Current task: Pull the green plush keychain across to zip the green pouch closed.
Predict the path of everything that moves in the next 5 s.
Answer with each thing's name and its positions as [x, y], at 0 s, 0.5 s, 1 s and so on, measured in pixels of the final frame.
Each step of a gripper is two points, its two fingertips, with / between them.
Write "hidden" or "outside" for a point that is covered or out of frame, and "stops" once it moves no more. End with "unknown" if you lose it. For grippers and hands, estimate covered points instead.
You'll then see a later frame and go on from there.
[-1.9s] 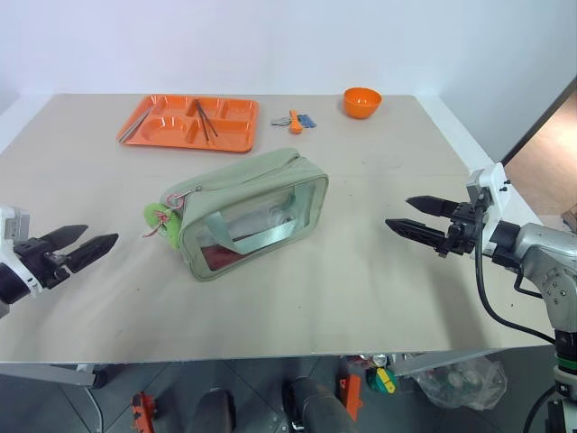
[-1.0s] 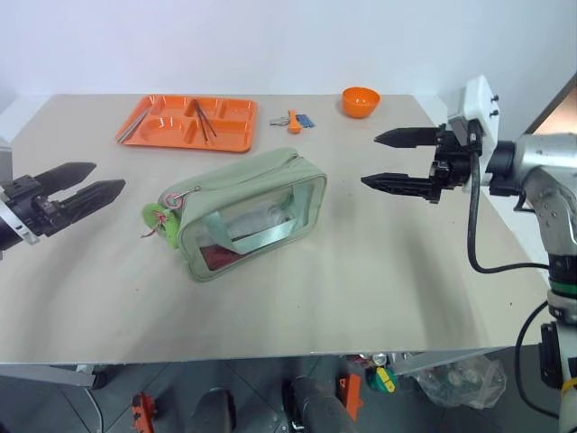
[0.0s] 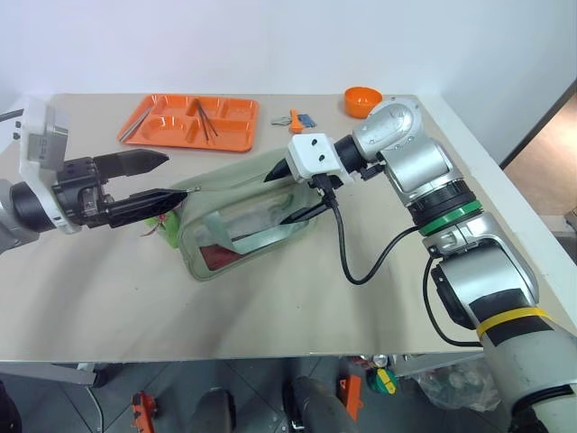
green zip pouch with clear window: [245, 214] [247, 215] [259, 210] [265, 213] [258, 228] [258, 232] [258, 232] [258, 233] stops
green plush keychain: [164, 223] [171, 226] [180, 193] [181, 180] [171, 203] [171, 211] [172, 212] [174, 214] [176, 213] [173, 212] [170, 211]
left gripper: [169, 158]/[188, 193] [180, 162]/[197, 198] [184, 172]/[201, 205] [186, 177]/[203, 207] [184, 174]/[201, 204] [184, 170]/[200, 200] [187, 166]/[204, 196] [192, 162]/[208, 193] [185, 169]/[202, 196] [166, 192]/[185, 209] [148, 215]/[169, 223]
right gripper: [264, 180]/[279, 224] [281, 191]/[277, 207] [299, 183]/[289, 202] [305, 187]/[292, 208] [278, 192]/[275, 233] [342, 176]/[343, 220] [350, 188]/[348, 222] [340, 208]/[332, 231] [334, 220]/[325, 234] [332, 222]/[323, 235] [330, 224]/[322, 236]

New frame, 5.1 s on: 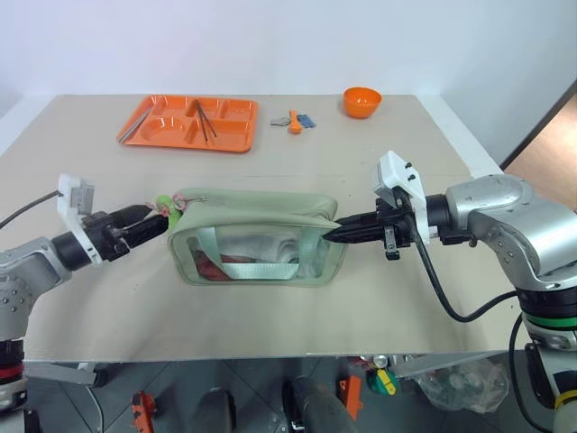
green plush keychain: [170, 211] [170, 211] [160, 189] [223, 170] [247, 185] [254, 185] [251, 186] [252, 185] [254, 184] stops
left gripper: [152, 208]/[169, 217] [163, 212]/[170, 217] [154, 188]/[158, 191] [219, 157]/[222, 166] [241, 158]/[250, 183] [220, 168]/[234, 204] [177, 203]/[194, 232] [176, 223]/[189, 245] [182, 227]/[191, 240] [189, 230]/[193, 235] [191, 230]/[193, 232]
right gripper: [330, 224]/[322, 236] [330, 224]/[322, 236] [331, 223]/[323, 235] [328, 221]/[320, 234] [328, 221]/[320, 234] [328, 221]/[320, 234] [325, 222]/[317, 234] [334, 214]/[326, 231] [350, 201]/[343, 226] [366, 188]/[360, 221] [347, 165]/[344, 202]

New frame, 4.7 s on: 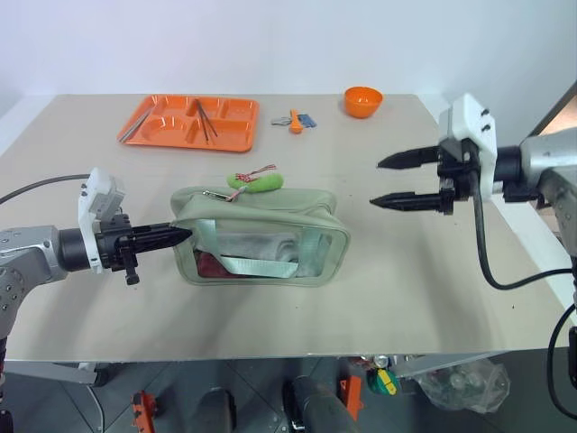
green plush keychain: [256, 182] [257, 180] [258, 178] [258, 178] [257, 178] [272, 169] [328, 161] [371, 191] [362, 222] hidden hidden
right gripper: [377, 165]/[370, 201] [328, 165]/[326, 202] [278, 165]/[283, 203] [263, 163]/[268, 199] [262, 164]/[265, 189] [281, 161]/[280, 171] [338, 153]/[337, 162] [373, 187]/[373, 194] [345, 237]/[345, 242] [335, 256]/[335, 263] [338, 240]/[336, 253]

